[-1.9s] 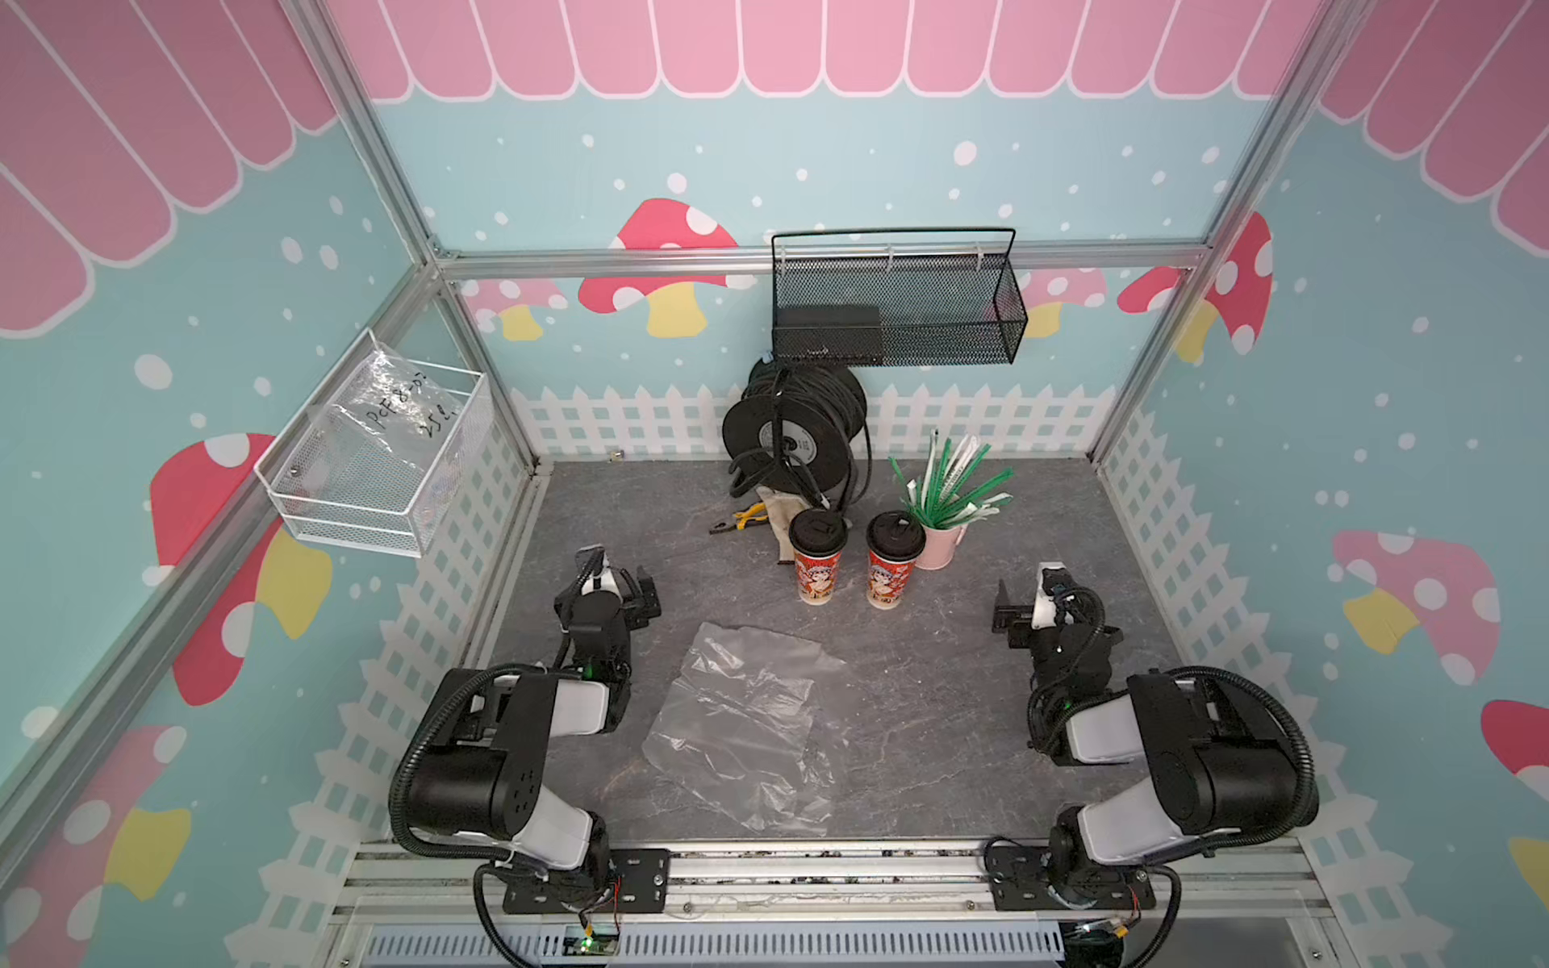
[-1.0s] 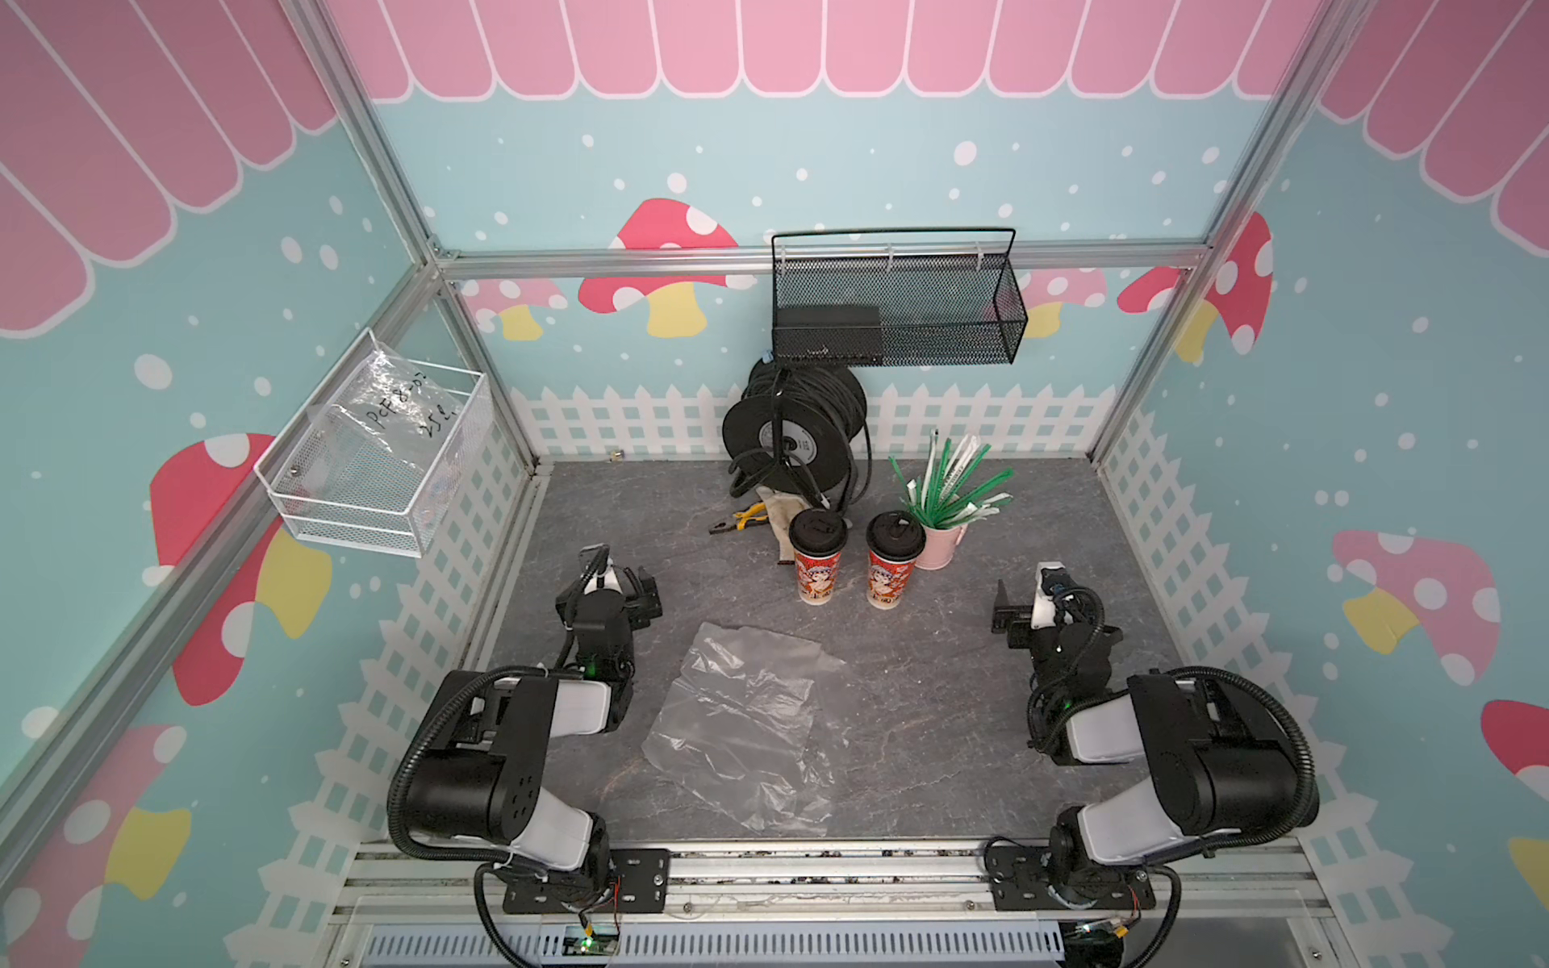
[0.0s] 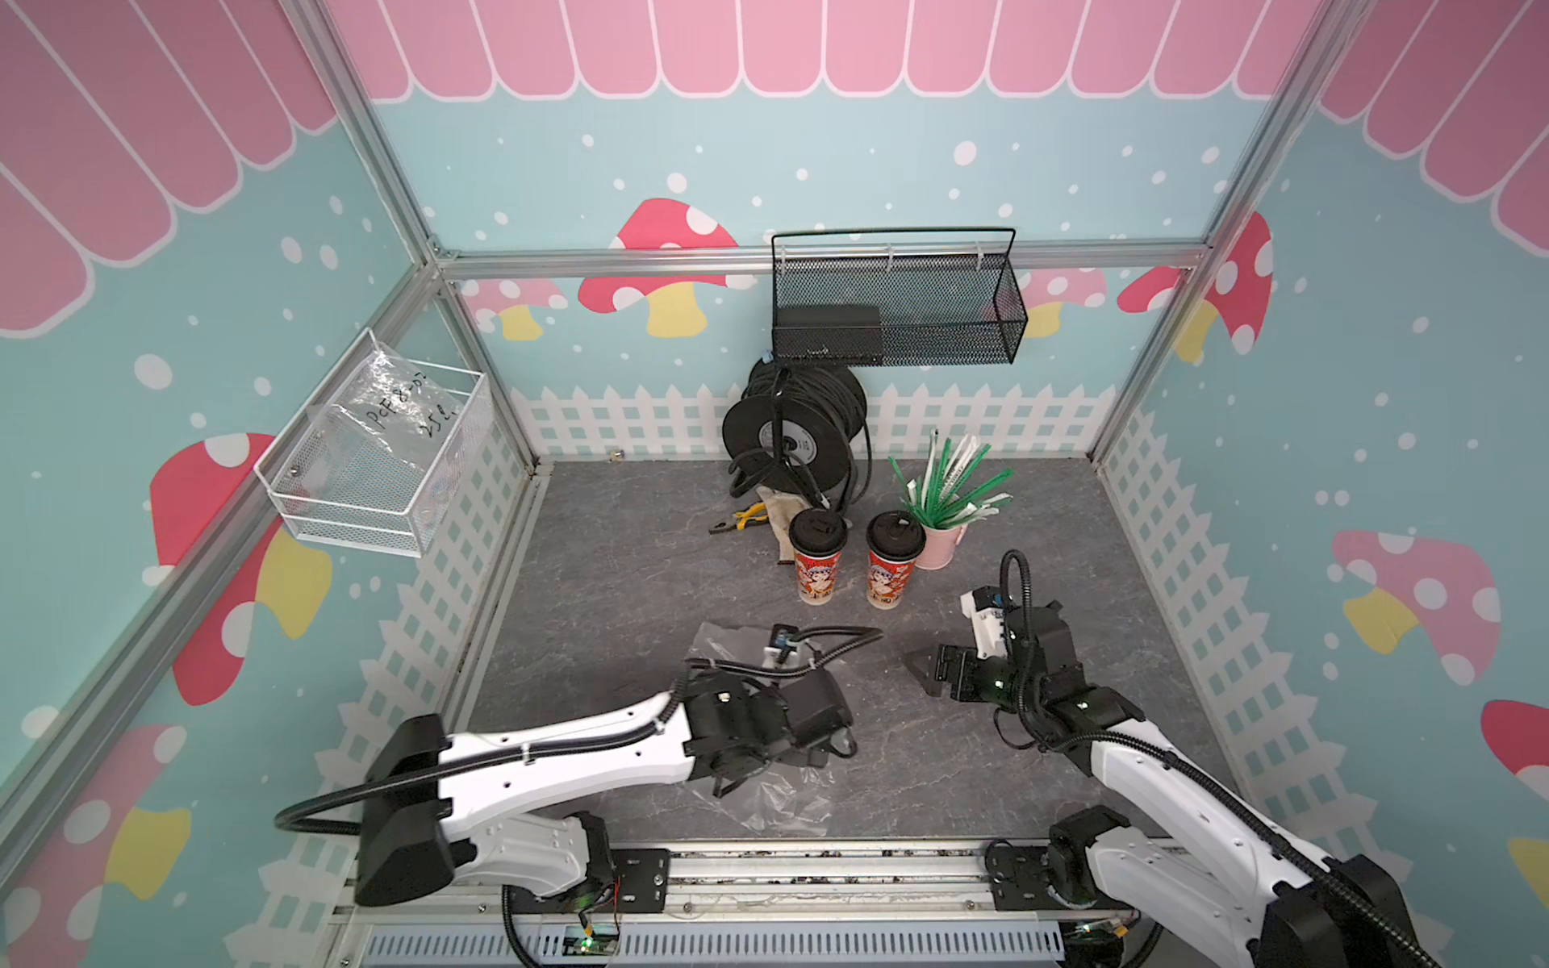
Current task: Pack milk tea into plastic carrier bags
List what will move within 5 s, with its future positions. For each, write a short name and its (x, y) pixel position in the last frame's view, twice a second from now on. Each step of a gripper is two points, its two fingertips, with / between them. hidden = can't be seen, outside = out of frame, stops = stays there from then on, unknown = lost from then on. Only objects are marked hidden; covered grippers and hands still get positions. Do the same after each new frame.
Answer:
clear plastic carrier bag: (746, 724) (746, 724) (746, 723) (752, 718) (777, 697) (780, 697) (783, 693) (788, 684) (802, 672) (817, 659) (809, 659)
robot's left gripper: (749, 710)/(814, 723) (826, 746)/(860, 756) (819, 740)/(845, 745) (838, 741)/(838, 741) (848, 695)/(848, 695) (842, 698)/(842, 698) (842, 689)/(842, 689) (833, 678)/(833, 678) (836, 654)/(836, 654) (794, 645)/(794, 645) (786, 646)/(786, 646)
robot's right gripper: (906, 658)/(948, 662) (921, 678)/(968, 687) (922, 686)/(969, 695) (911, 689)/(955, 697) (892, 683)/(913, 684) (867, 699)/(876, 698) (855, 699)/(856, 699) (858, 686)/(859, 686) (873, 644)/(874, 644) (889, 620)/(890, 619) (831, 647)/(851, 640)

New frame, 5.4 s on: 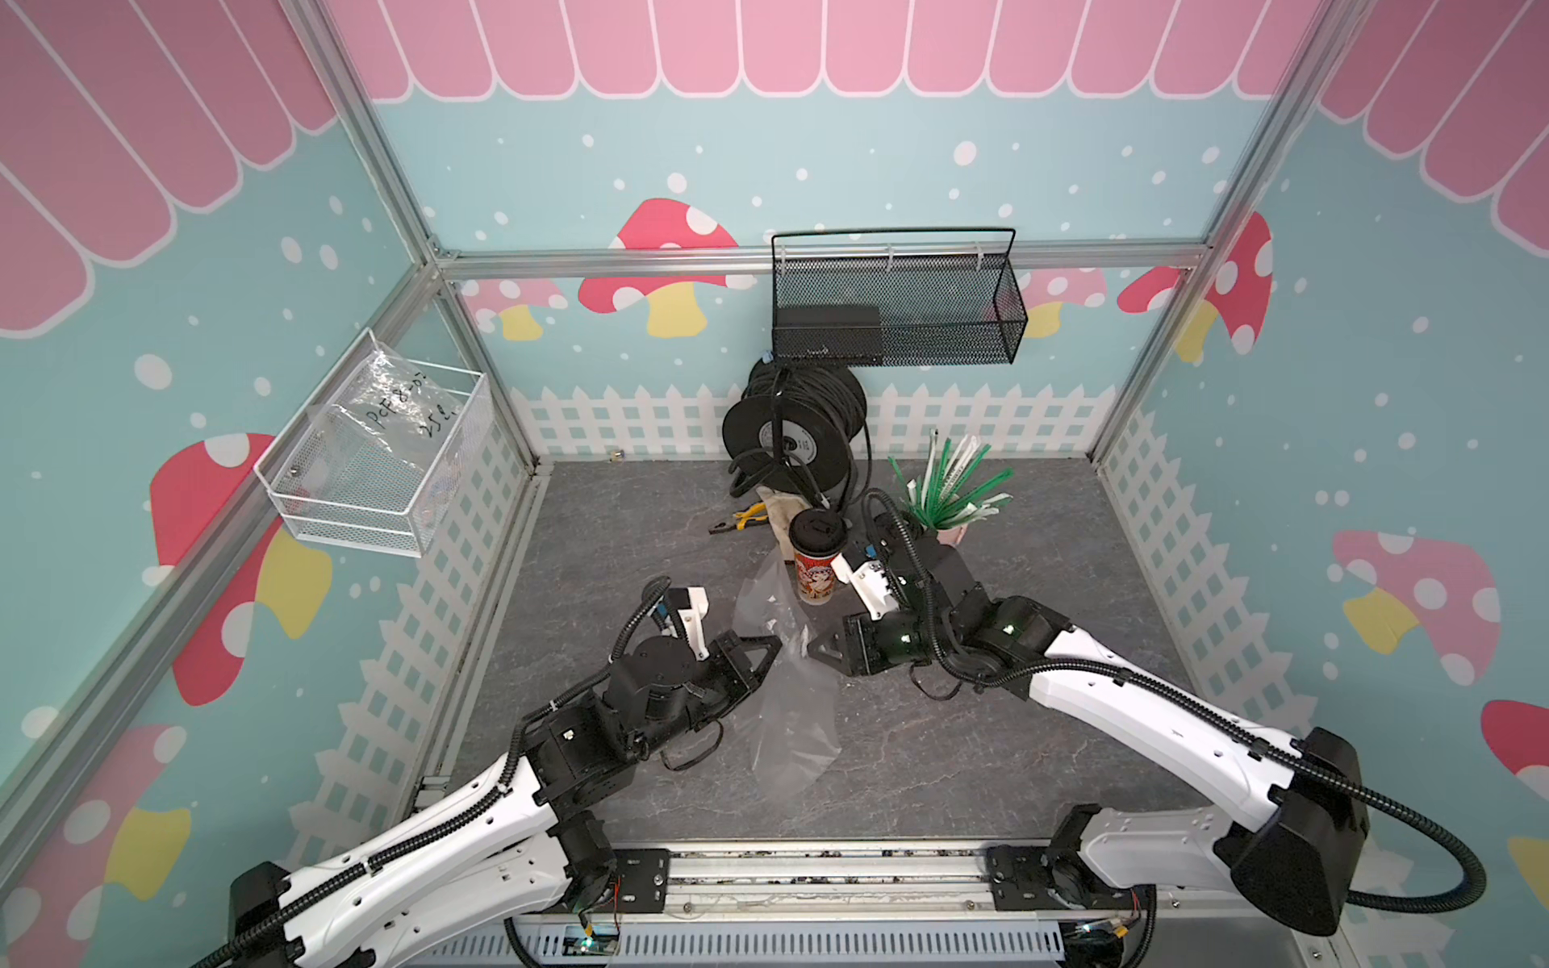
clear plastic carrier bag: (789, 668) (775, 669) (763, 670) (762, 656) (761, 644) (757, 643) (742, 651) (761, 646) (773, 644) (784, 644) (789, 640)
robot's left gripper: (780, 643)/(780, 643) (762, 648)/(762, 648) (739, 655)/(742, 651) (701, 646)/(725, 624) (709, 645)/(755, 625) (719, 638)/(739, 631) (717, 628)/(717, 628) (712, 633)/(732, 626) (711, 639)/(744, 628) (687, 608)/(740, 603) (720, 615)/(781, 625)
robot's right gripper: (809, 650)/(830, 644) (780, 632)/(804, 623) (778, 631)/(780, 630) (767, 611)/(768, 610) (762, 609)/(763, 609) (765, 616)/(766, 615) (785, 621)/(786, 620) (789, 612)/(790, 612) stops

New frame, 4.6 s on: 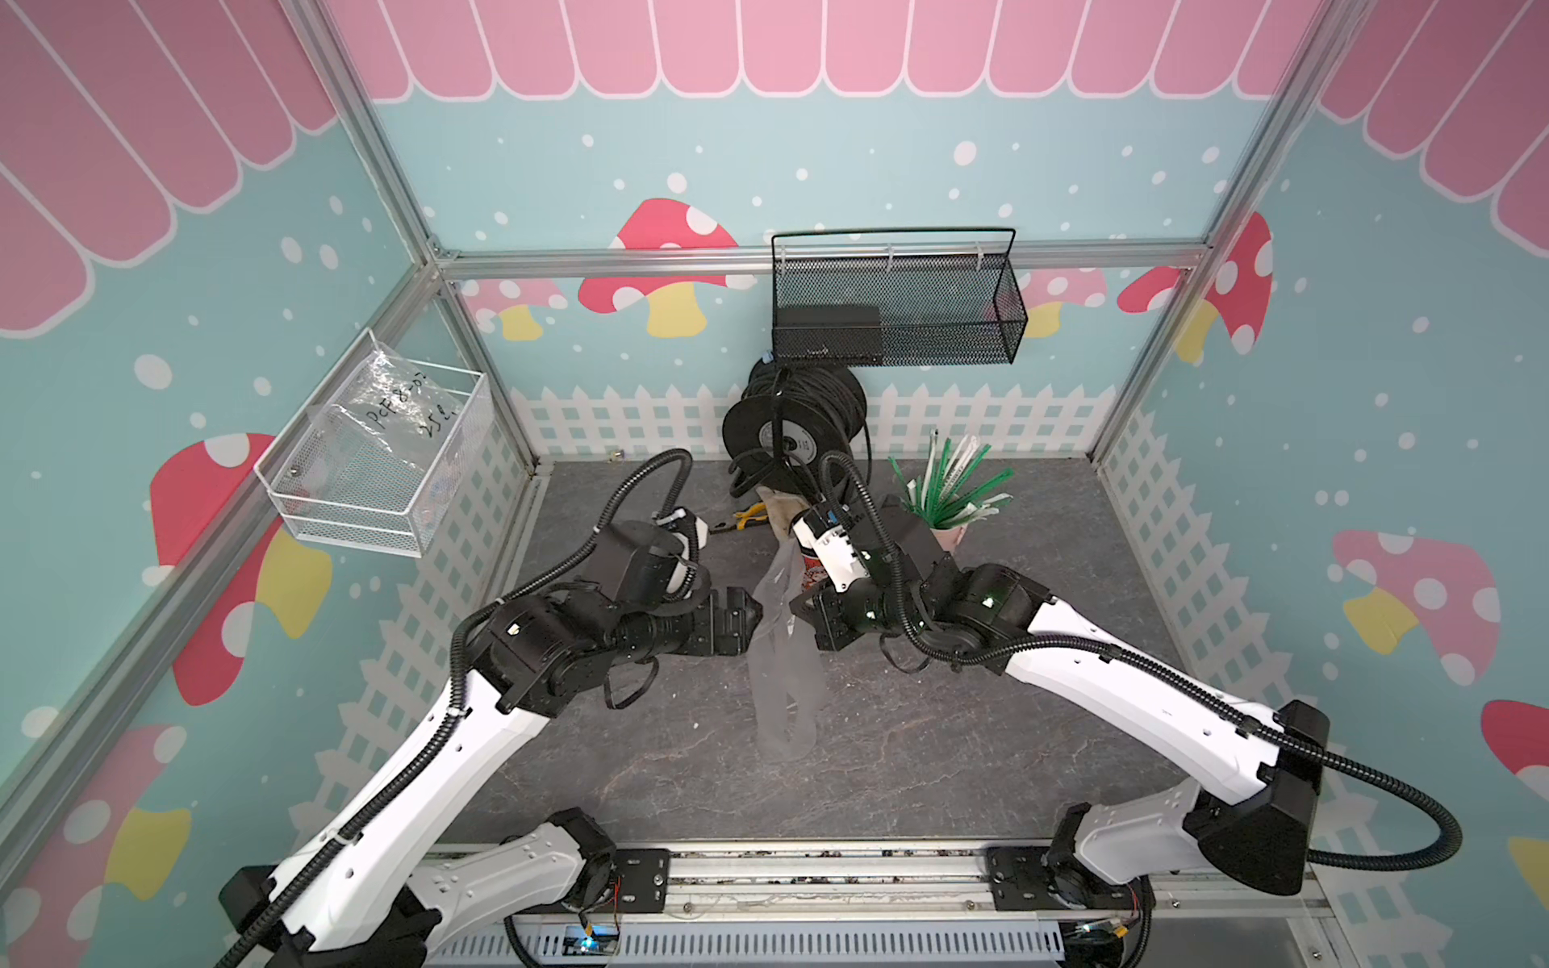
robot's left gripper: (696, 610)/(758, 612) (718, 618)/(780, 629) (722, 624)/(774, 640) (709, 610)/(738, 614) (716, 613)/(755, 618) (713, 613)/(757, 621) (718, 612)/(770, 627) (720, 606)/(730, 607) (711, 615)/(728, 615) (731, 619)/(752, 617) (735, 615)/(735, 615)

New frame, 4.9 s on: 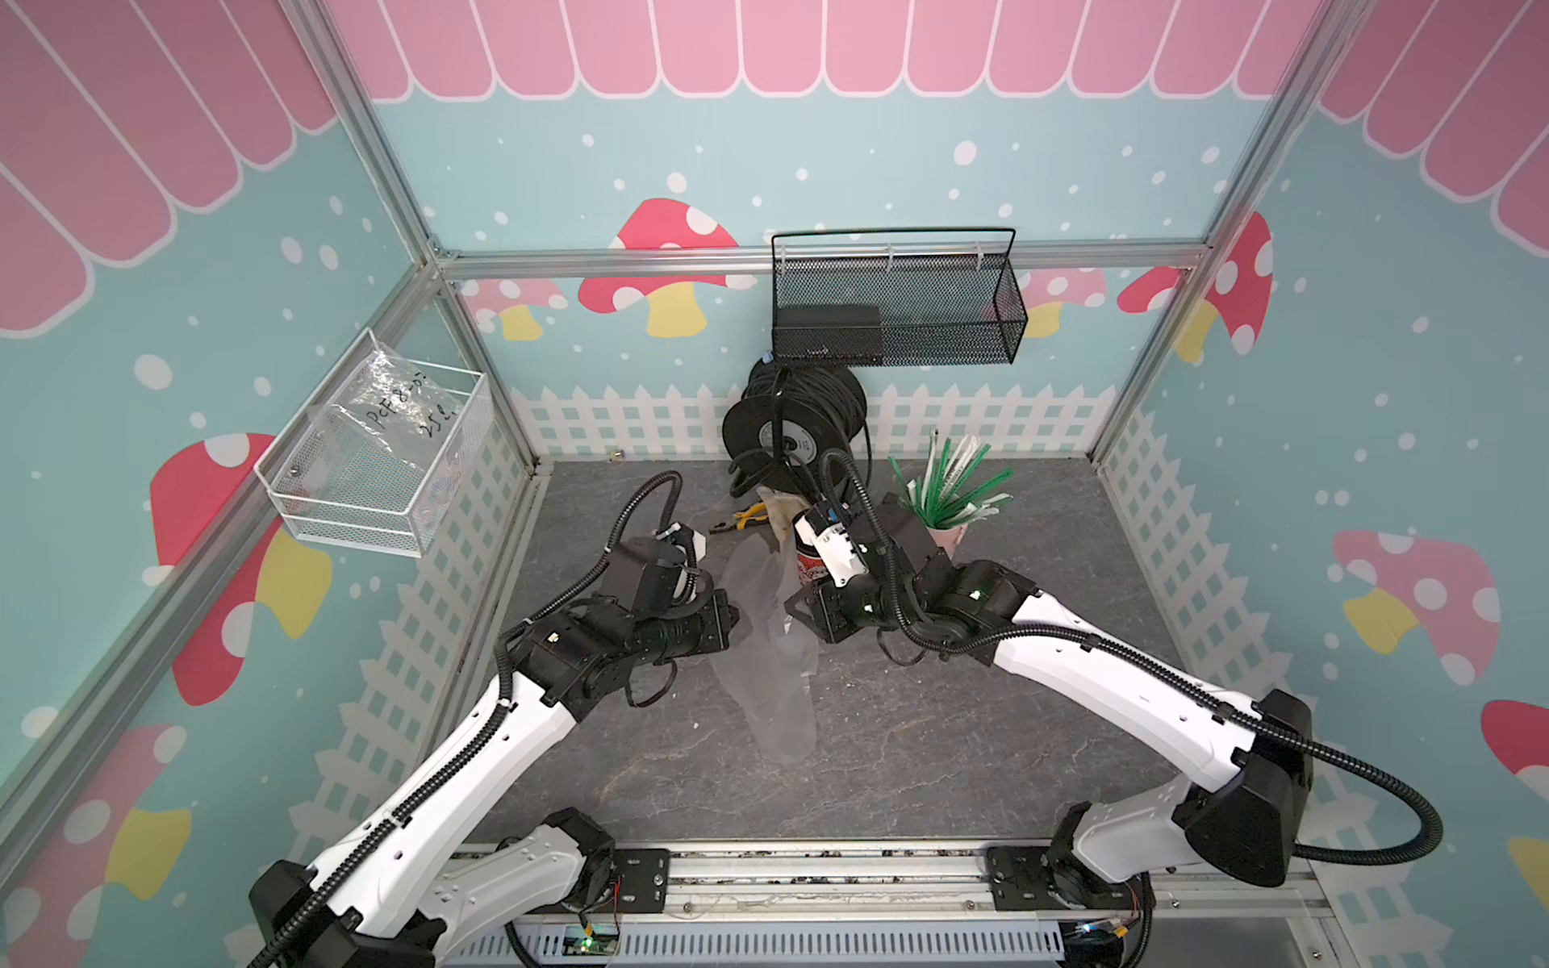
red milk tea cup with black lid: hidden hidden (891, 559) (891, 559) (891, 559) (889, 565) (873, 559) (812, 545) (780, 576) (761, 606) (744, 623)
robot's right gripper: (787, 607)/(801, 599) (869, 566)/(925, 552) (882, 572)/(939, 563) (868, 561)/(925, 553) (867, 547)/(923, 541) (864, 545)/(913, 540) (867, 552)/(913, 541) (831, 523)/(871, 486) (772, 583)/(807, 546) (753, 613)/(782, 571) (744, 625)/(773, 582)

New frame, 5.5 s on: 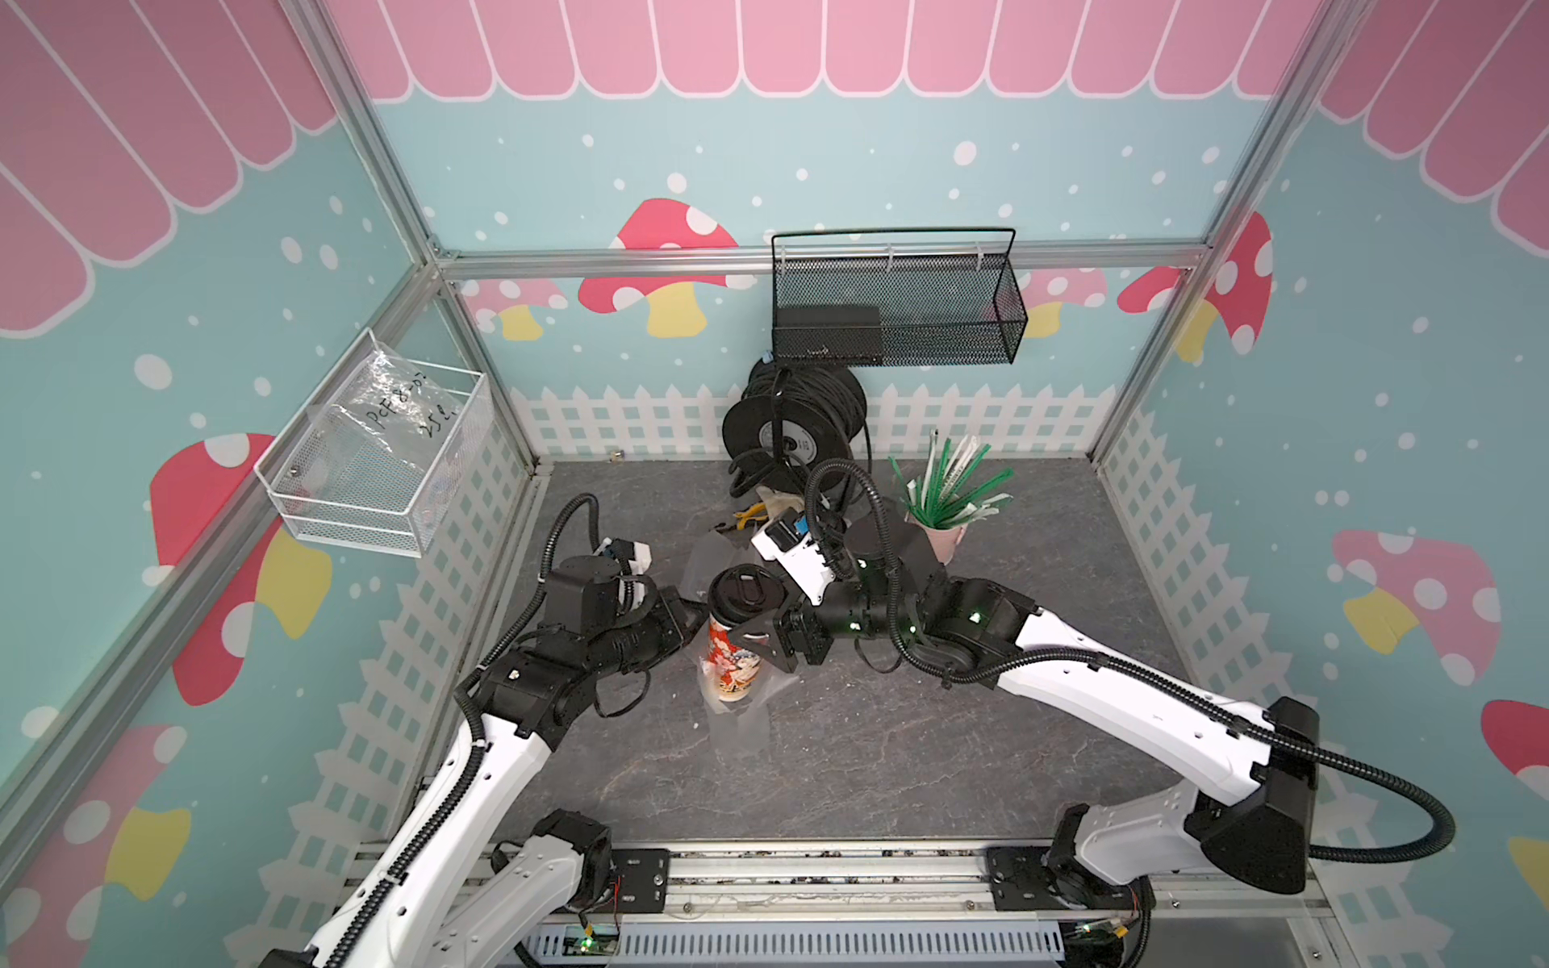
red milk tea cup with black lid: (738, 632) (738, 642) (738, 657) (736, 670) (734, 682) stops
red milk tea cup with black lid: (818, 554) (818, 554) (818, 554) (818, 554) (818, 554) (818, 554) (818, 554) (818, 554) (818, 554) (811, 524) (787, 489)
robot's right gripper: (730, 634)/(760, 593) (727, 646)/(757, 606) (727, 661)/(756, 622) (724, 669)/(756, 621) (714, 662)/(747, 612) (790, 550)/(845, 518) (802, 566)/(856, 547) (793, 546)/(847, 530) (789, 545)/(842, 529) (793, 536)/(840, 522) (765, 490)/(818, 463)

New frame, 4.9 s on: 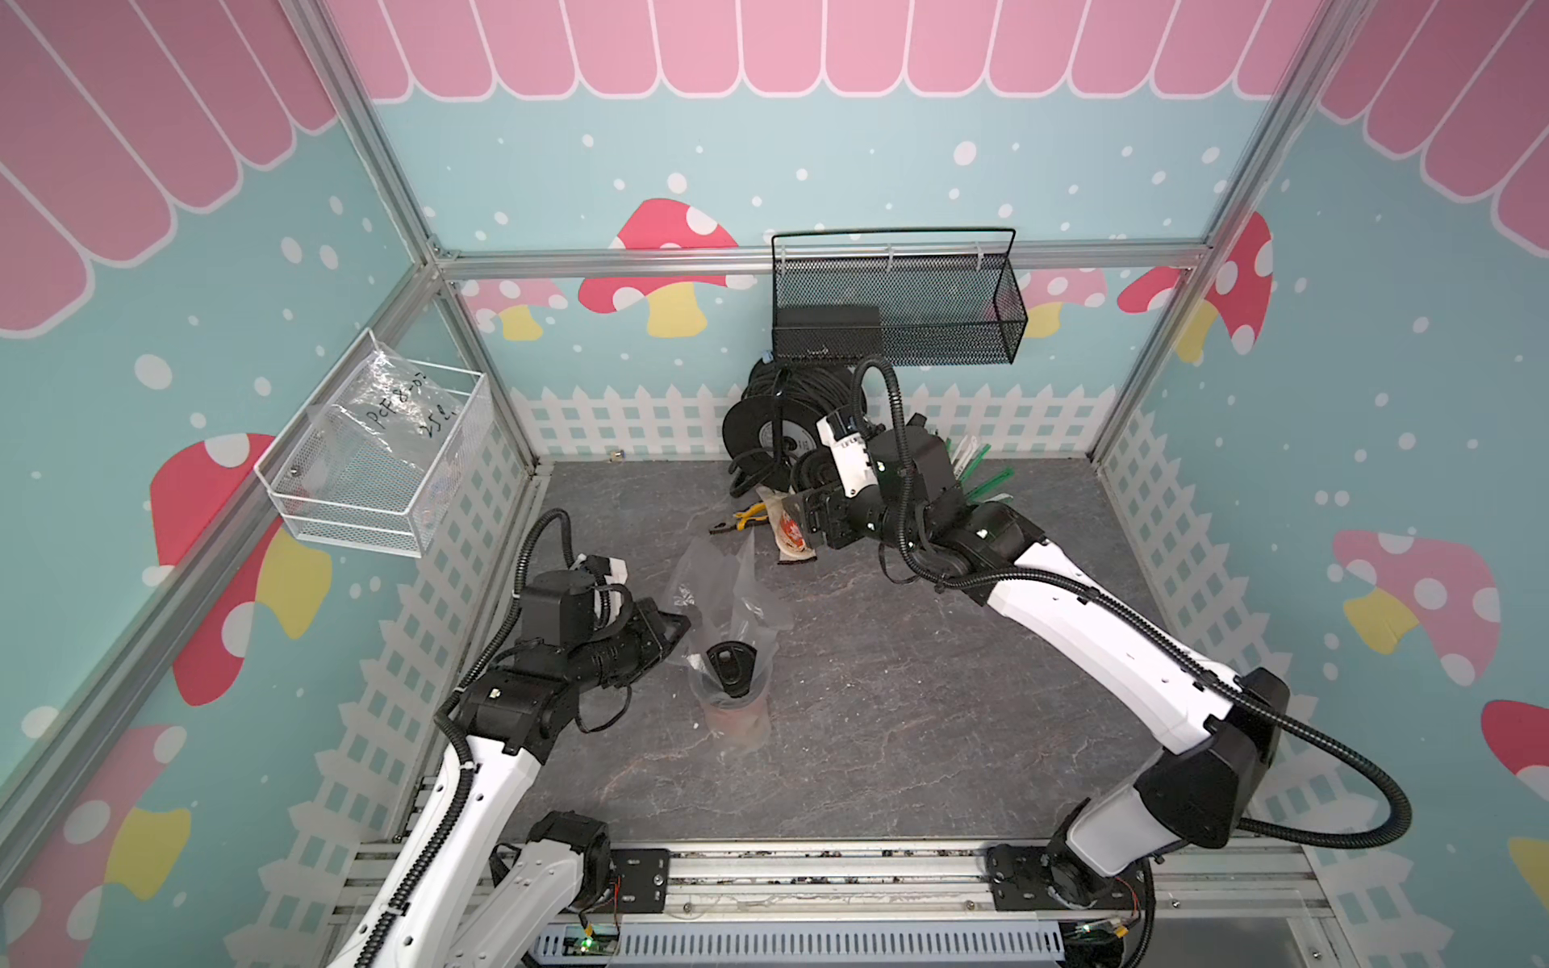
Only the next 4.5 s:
red milk tea cup with black lid: (806, 499) (761, 512) (726, 543) (718, 562) (716, 566) (715, 577) (717, 595) (720, 612) stops
robot's right gripper: (786, 502)/(837, 481) (702, 491)/(757, 454) (689, 553)/(739, 513) (694, 570)/(742, 531) (692, 572)/(740, 533) (686, 584)/(732, 548) (682, 587)/(734, 547) (685, 582)/(739, 541) (710, 611)/(759, 577) (730, 608)/(749, 595)

